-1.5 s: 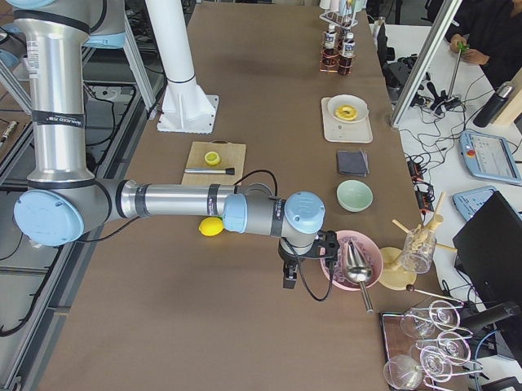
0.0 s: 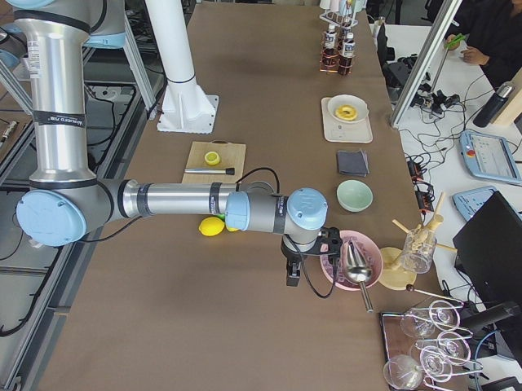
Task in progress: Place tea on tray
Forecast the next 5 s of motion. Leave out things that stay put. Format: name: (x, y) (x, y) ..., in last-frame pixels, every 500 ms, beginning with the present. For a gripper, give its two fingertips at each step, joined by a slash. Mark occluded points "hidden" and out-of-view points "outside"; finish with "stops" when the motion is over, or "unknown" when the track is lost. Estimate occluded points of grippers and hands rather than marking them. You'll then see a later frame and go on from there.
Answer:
robot's left gripper: outside outside outside outside outside outside/(298, 1) outside/(309, 6) (324, 5)/(319, 13) (329, 15)/(326, 24) (333, 20)/(330, 29) (335, 23)/(333, 31)

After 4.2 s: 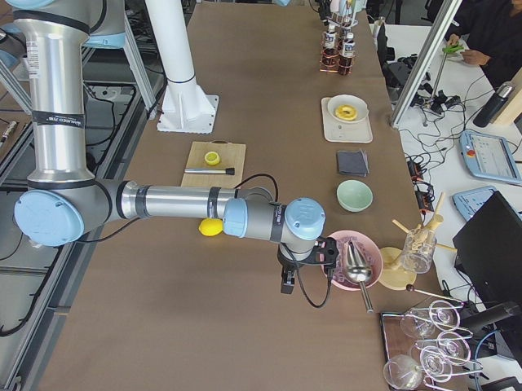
tea bottle with white cap: (329, 46) (329, 46) (329, 46) (329, 46) (329, 45) (330, 39) (332, 30) (333, 15) (327, 8) (316, 18) (307, 42)
robot's left gripper: (330, 17)/(327, 26) (334, 22)/(332, 30) (335, 24)/(333, 31) (334, 24)/(333, 31) (334, 26)/(333, 31) (335, 24)/(334, 27) (337, 11)/(337, 14) outside outside outside (314, 21)/(314, 25)

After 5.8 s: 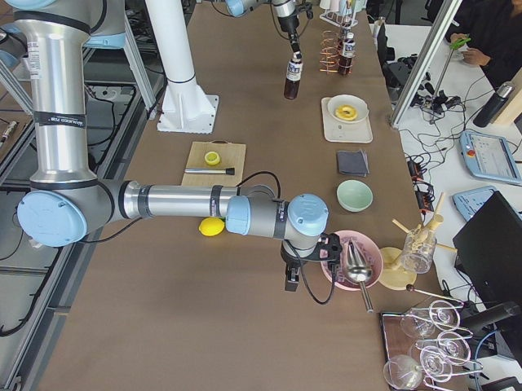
tea bottle with white cap: (293, 78) (288, 87) (283, 96) (280, 100) stops
robot's left gripper: (299, 55)/(300, 58) (288, 70)/(288, 74) (286, 78)/(286, 82) (285, 79)/(285, 83) (284, 75)/(284, 85) (296, 60)/(294, 71) (313, 45)/(311, 57) (312, 34)/(312, 46) (309, 11)/(309, 22) outside/(308, 9) outside/(306, 5)
robot's right gripper: (291, 254)/(289, 284) (292, 252)/(290, 281) (292, 251)/(290, 280) (292, 251)/(290, 280) (292, 251)/(291, 281) (299, 246)/(298, 275) (317, 225)/(317, 253) (329, 174)/(329, 197) (316, 126)/(314, 146) (300, 85)/(296, 101) (286, 67)/(282, 81)

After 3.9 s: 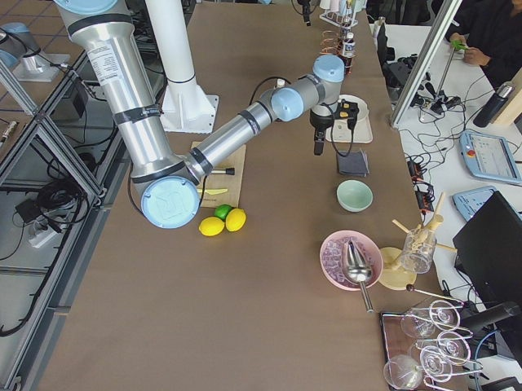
tea bottle with white cap: (279, 101) (279, 101) (279, 101) (279, 101) (279, 101) (279, 101) (280, 100) (282, 98) (294, 100) (316, 106) (339, 112)
robot's left gripper: (310, 15)/(309, 26) (308, 0)/(308, 10) outside/(307, 6) stops
robot's right gripper: (320, 135)/(318, 155) (304, 93)/(300, 109) (287, 70)/(283, 84) (284, 64)/(280, 77) (288, 71)/(284, 84) (285, 76)/(282, 87) (285, 78)/(282, 88) (284, 81)/(283, 85) (296, 75)/(295, 79) (328, 81)/(328, 86) (354, 89)/(354, 93)

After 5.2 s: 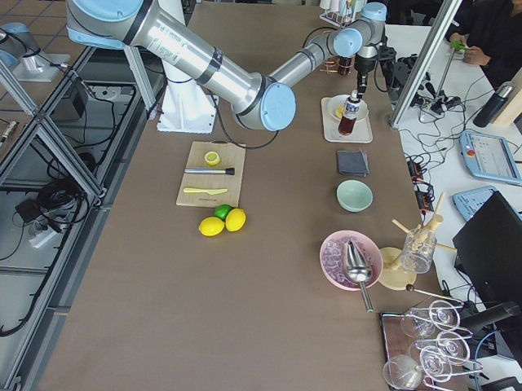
robot's right gripper: (358, 94)/(358, 98) (360, 97)/(361, 102) (361, 98)/(362, 103) (361, 95)/(362, 105) (354, 81)/(354, 96) (331, 94)/(331, 107) (317, 166)/(324, 181) (308, 238)/(314, 265) (302, 257)/(305, 287) (305, 256)/(308, 286) (307, 254)/(310, 284)

